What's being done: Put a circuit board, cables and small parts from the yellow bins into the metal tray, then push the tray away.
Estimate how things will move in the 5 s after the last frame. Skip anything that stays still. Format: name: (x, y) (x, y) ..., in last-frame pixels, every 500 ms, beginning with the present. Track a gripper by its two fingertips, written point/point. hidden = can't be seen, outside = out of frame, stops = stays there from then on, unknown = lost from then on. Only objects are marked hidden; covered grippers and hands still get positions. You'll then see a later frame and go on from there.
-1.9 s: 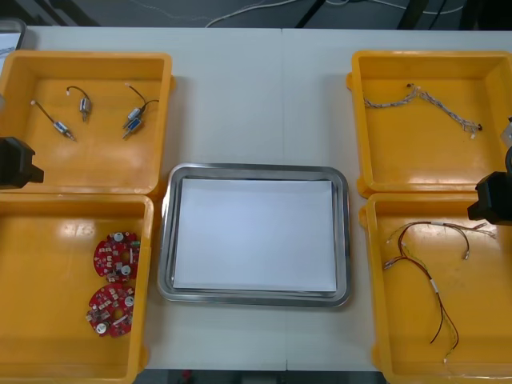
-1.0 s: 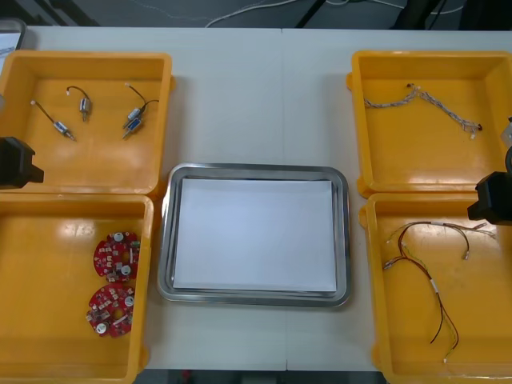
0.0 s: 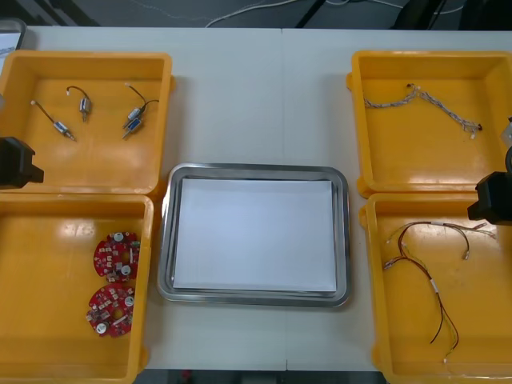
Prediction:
robot's left gripper: (40, 178)/(9, 180) (40, 178)/(9, 180) (40, 178)/(9, 180) (43, 188)/(12, 190) (24, 217)/outside (45, 254)/(14, 257) (57, 279)/(27, 281) (81, 301)/(52, 302) (100, 320)/(71, 320) (112, 324)/(85, 325) (108, 326)/(94, 327)
robot's right gripper: (471, 216)/(504, 219) (471, 216)/(504, 219) (471, 216)/(504, 219) (468, 225)/(501, 228) (463, 250)/(491, 244) (451, 274)/(477, 266) (437, 291)/(461, 282) (427, 300)/(450, 290) (423, 300)/(446, 291) (426, 298)/(441, 292) (433, 295)/(433, 295)

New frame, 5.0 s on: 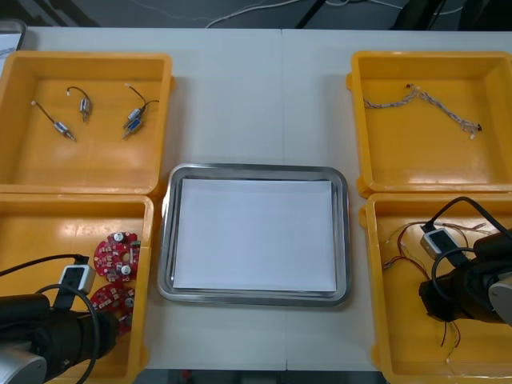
round red circuit board: (113, 309) (112, 308) (91, 299) (71, 290) (50, 281) stops
red, black and yellow cable: (430, 291) (439, 283) (441, 262) (443, 240) (445, 218) stops
robot's left gripper: (108, 326)/(94, 327) (104, 325)/(96, 325) (80, 317)/(71, 318) (62, 304)/(53, 304) (39, 295)/(31, 295) (50, 296)/(24, 296) (34, 296)/(6, 295) (63, 285)/(36, 290) (79, 282)/(53, 290) (74, 284)/(51, 291) (77, 289)/(58, 295)
robot's right gripper: (433, 295)/(433, 295) (449, 291)/(450, 291) (472, 278)/(472, 278) (465, 244)/(465, 244) (457, 221)/(458, 221) (453, 219)/(454, 218) (456, 222)/(456, 222) stops

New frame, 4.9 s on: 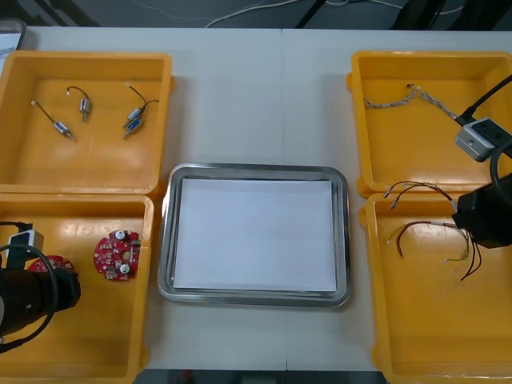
round red circuit board: (51, 281) (54, 279) (48, 279) (14, 270) (38, 249) (62, 229) hidden hidden hidden hidden hidden
robot's left gripper: (76, 288)/(55, 295) (70, 292)/(66, 293) (62, 294)/(59, 295) (25, 291)/(21, 291) (32, 263)/(27, 264) (68, 253)/(64, 253) (128, 241)/(124, 242) (167, 235)/(163, 235) (196, 238)/(192, 239) (222, 254)/(218, 254) (219, 259)/(216, 259)

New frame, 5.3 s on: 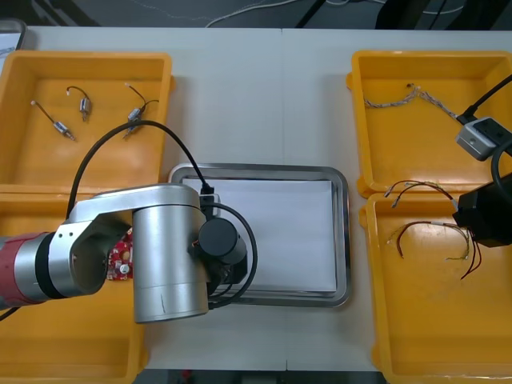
red, black and yellow cable: (443, 218) (443, 218) (443, 218) (443, 218) (436, 221) (402, 229) (343, 240) (310, 247) (296, 251) (282, 256) (280, 256)
robot's left gripper: (219, 267)/(216, 267) (223, 263)/(219, 263) (234, 260)/(213, 262) (227, 262)/(198, 264) (176, 217)/(145, 218) (113, 175)/(82, 180) (89, 159)/(61, 169) (93, 127)/(67, 131) (70, 131)/(46, 140) (38, 119)/(15, 133) (41, 109)/(18, 123)
robot's right gripper: (457, 221)/(457, 221) (457, 221)/(457, 221) (457, 221)/(457, 221) (457, 221)/(457, 221) (456, 221)/(457, 221) (411, 233)/(411, 233) (353, 241)/(354, 240) (293, 245)/(294, 245) (279, 247)/(279, 247) (277, 254)/(277, 254) (273, 272)/(277, 246)

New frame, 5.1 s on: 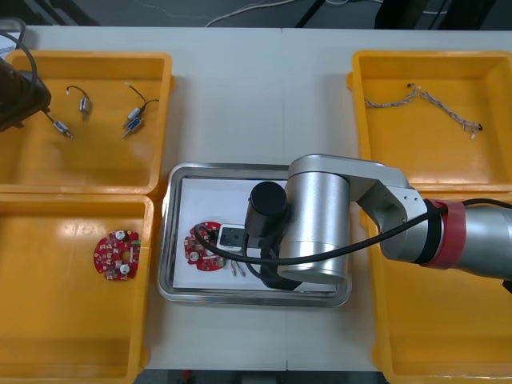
small metal solenoid with wire: (58, 125) (58, 125) (58, 125) (58, 125) (59, 125) (57, 125) (62, 116) (100, 119) (134, 140) hidden hidden
robot's left gripper: (46, 110)/(23, 123) (63, 118)/(41, 132) (64, 119)/(43, 132) (72, 124)/(51, 137) (68, 132)/(61, 136) (73, 138)/(66, 141) (69, 123)/(60, 125) (113, 123)/(104, 124) (163, 165)/(154, 167) (197, 202)/(187, 204) (211, 201)/(203, 203)
robot's right gripper: (273, 272)/(277, 245) (289, 249)/(299, 222) (317, 227)/(341, 209) (381, 203)/(413, 202) (436, 177)/(469, 187) (464, 162)/(497, 170) (459, 117)/(488, 122) (454, 105)/(482, 108) (466, 97)/(493, 99) (465, 105)/(491, 108) (451, 115)/(475, 117)

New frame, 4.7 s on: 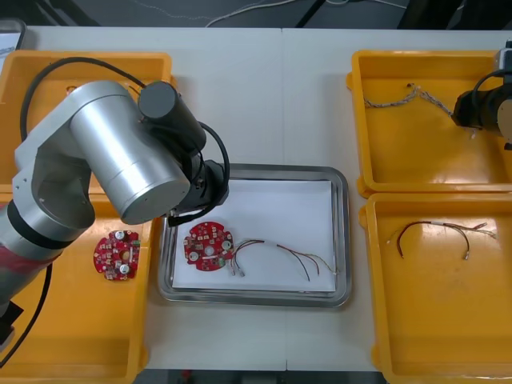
twisted grey-white cable: (450, 113) (450, 113) (450, 113) (448, 113) (449, 115) (447, 123) (437, 134) (428, 143) stops
robot's left gripper: (207, 198)/(198, 200) (212, 201)/(204, 203) (214, 199)/(206, 200) (212, 201)/(205, 202) (220, 199)/(196, 203) (211, 199)/(184, 205) (194, 167)/(166, 173) (168, 138)/(141, 144) (138, 129)/(112, 134) (116, 116)/(91, 119) (115, 107)/(91, 111)
robot's right gripper: (458, 111)/(483, 114) (450, 115)/(474, 118) (446, 115)/(470, 117) (451, 116)/(456, 116) (452, 121)/(452, 121) (447, 123)/(447, 123) (438, 134)/(438, 134) (426, 133)/(450, 137) (435, 138)/(459, 141) (418, 136)/(442, 141) (418, 137)/(441, 142)

